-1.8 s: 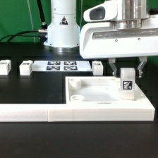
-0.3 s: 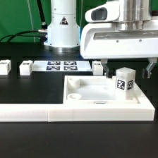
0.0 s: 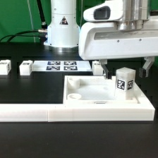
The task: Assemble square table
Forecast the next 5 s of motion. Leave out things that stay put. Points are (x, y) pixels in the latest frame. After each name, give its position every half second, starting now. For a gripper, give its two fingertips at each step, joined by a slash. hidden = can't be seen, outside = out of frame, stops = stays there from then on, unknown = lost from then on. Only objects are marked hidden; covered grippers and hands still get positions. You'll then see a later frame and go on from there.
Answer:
gripper: (111, 78)/(140, 76) (113, 79)/(136, 76) (119, 79)/(130, 77) (118, 78)/(130, 77) (120, 78)/(133, 78) (122, 77)/(134, 79) (117, 76)/(140, 80) (112, 77)/(142, 78) (113, 78)/(142, 76) (116, 79)/(140, 76) (122, 78)/(133, 77)

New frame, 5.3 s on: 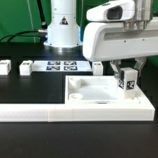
white square tabletop: (99, 92) (100, 92) (97, 91) (95, 90) stops
white table leg with tags: (127, 84) (128, 84) (122, 84) (119, 84) stops
gripper: (122, 78)/(133, 77) (122, 77)/(135, 77) (117, 77)/(130, 78) (110, 76)/(133, 79) (110, 66)/(139, 68) (109, 64)/(139, 65) (104, 66)/(131, 64) (100, 66)/(126, 64) (97, 64)/(122, 63) (96, 64)/(119, 62) (96, 63)/(117, 62)

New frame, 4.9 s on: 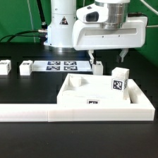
white table leg with tags: (98, 68) (98, 68) (98, 68) (98, 68) (98, 68) (98, 68) (98, 68) (98, 68) (96, 68) (95, 61) (93, 49)
gripper: (96, 63)/(118, 62) (92, 64)/(112, 62) (90, 63)/(110, 62) (89, 63)/(108, 62) (88, 62)/(107, 61) (88, 63)/(107, 62) (86, 65)/(105, 64) (85, 68)/(104, 67) (90, 68)/(99, 68) (90, 66)/(98, 66) (87, 47)/(96, 46)

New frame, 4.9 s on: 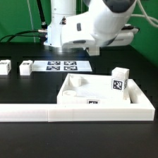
white table leg with tags: (93, 49) (93, 50) (93, 51) (93, 52) (87, 52) (83, 55) (79, 58) (73, 61) (69, 66) (69, 67) (71, 72)
gripper: (88, 51)/(97, 50) (87, 51)/(97, 50) (88, 51)/(98, 50) (86, 53)/(97, 52) (80, 52)/(91, 52) (74, 53)/(86, 52) (73, 56)/(85, 56) (65, 60)/(78, 59) (61, 63)/(75, 64) (60, 65)/(73, 66) (62, 70)/(75, 71)

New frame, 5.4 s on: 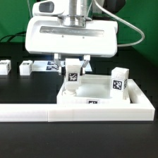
white square tabletop: (95, 90) (93, 89) (93, 89) (93, 89) (93, 89) (93, 89) (93, 89) (94, 89) (94, 88) (97, 89) (99, 90)
white table leg with tags: (119, 84) (120, 83) (120, 82) (120, 82) (120, 82) (120, 82) (120, 82) (121, 82) (122, 82) (124, 82) (127, 83)
white table leg with tags: (73, 76) (73, 79) (74, 79) (74, 79) (74, 79) (74, 79) (74, 79) (74, 79) (75, 79) stops
gripper: (64, 74)/(77, 75) (65, 77)/(78, 78) (66, 77)/(79, 78) (59, 77)/(86, 79) (58, 74)/(87, 76) (53, 69)/(83, 71) (59, 74)/(88, 73) (60, 74)/(89, 72) (68, 73)/(81, 72) (67, 73)/(80, 73) (71, 73)/(82, 74)

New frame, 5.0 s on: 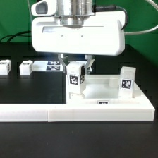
white table leg with tags: (76, 80) (79, 80) (81, 80) (81, 80) (81, 80) (81, 80) (80, 80) (78, 81) stops
gripper: (71, 73)/(82, 74) (76, 73)/(84, 75) (79, 73)/(87, 76) (71, 72)/(94, 76) (68, 73)/(97, 75) (67, 74)/(96, 74) (74, 74)/(87, 74) (71, 75)/(84, 75) (70, 75)/(84, 76) (71, 75)/(83, 77) (74, 75)/(83, 77)

